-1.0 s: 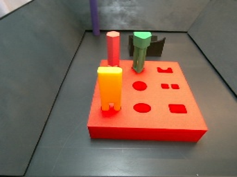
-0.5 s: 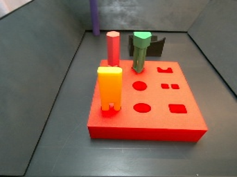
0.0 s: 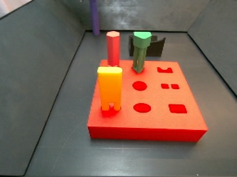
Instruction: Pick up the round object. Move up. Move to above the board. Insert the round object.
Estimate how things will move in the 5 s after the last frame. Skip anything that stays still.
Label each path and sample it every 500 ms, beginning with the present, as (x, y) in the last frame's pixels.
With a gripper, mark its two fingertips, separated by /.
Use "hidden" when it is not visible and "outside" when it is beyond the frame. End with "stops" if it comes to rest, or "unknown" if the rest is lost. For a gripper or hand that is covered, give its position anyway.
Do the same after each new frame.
purple cylinder: (94, 16) (94, 16) (94, 16) (93, 16) (94, 14) (93, 9) (93, 7) hidden hidden hidden hidden
gripper: (105, 3)/(84, 2) (102, 4)/(83, 4) (102, 9)/(83, 9) (96, 9)/(88, 9) (97, 9)/(89, 9) (98, 4)/(90, 5) outside outside outside outside outside

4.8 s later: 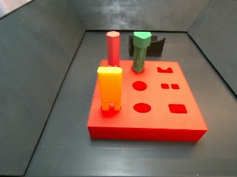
purple cylinder: hidden (96, 0) (104, 0) (112, 0) (127, 0) (144, 9) (152, 30) (151, 50) (144, 51) (145, 55) (144, 61)
gripper: outside outside outside outside outside outside (168, 21)/(148, 21) (164, 38)/(144, 38) (156, 40)/(137, 39) (157, 44)/(139, 43) (157, 45)/(138, 44)

